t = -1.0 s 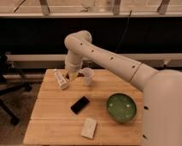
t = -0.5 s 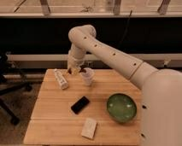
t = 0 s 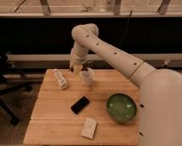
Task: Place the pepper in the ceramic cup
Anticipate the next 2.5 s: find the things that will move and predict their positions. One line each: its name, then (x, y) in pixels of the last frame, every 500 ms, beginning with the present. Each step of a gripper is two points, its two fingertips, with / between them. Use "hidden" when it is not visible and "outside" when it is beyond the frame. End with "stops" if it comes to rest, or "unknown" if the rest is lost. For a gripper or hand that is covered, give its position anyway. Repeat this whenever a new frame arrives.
dark red pepper: (79, 69) (82, 68) (83, 68) (83, 69) (84, 70) (84, 70)
robot's right gripper: (74, 73)/(73, 72) (76, 72)/(75, 71) (76, 72)/(76, 72) (77, 72)/(77, 71) (79, 75)/(77, 70) (80, 79)/(77, 65)

